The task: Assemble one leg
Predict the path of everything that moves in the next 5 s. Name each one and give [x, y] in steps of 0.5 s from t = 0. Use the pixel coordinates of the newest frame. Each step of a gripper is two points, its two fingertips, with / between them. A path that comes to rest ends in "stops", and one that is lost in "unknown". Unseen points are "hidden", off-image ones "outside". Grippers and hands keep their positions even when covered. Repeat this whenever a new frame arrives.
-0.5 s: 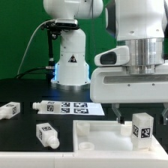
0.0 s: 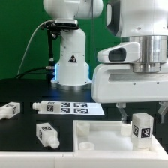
gripper: [129, 123]/[157, 122] [135, 122]/[150, 123] [136, 121]/[145, 124] [136, 121]/[141, 125] [129, 122]/[156, 127] [126, 124]/[159, 126] [135, 124]/[158, 125] [137, 124]/[150, 126] [143, 123]/[149, 127] [141, 121]/[153, 129] [127, 122]/[157, 127]

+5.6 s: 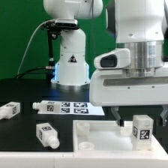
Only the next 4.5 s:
white table leg with tags: [143, 133] [140, 134] [139, 134] [141, 133] [142, 133] [142, 133] [142, 133] [140, 133] [138, 133] [135, 133]
white square tabletop: [111, 138] [110, 138] [110, 138] [111, 138] [111, 138] [111, 138] [111, 138] [110, 138] [109, 137] [107, 137]
gripper: [124, 126]/[157, 124] [130, 125]/[149, 125] [134, 124]/[148, 125] [139, 122]/[147, 126] [143, 123]/[145, 127] [141, 122]/[149, 129] [136, 122]/[158, 129] [129, 124]/[162, 125] [135, 124]/[154, 125] [130, 124]/[144, 126]

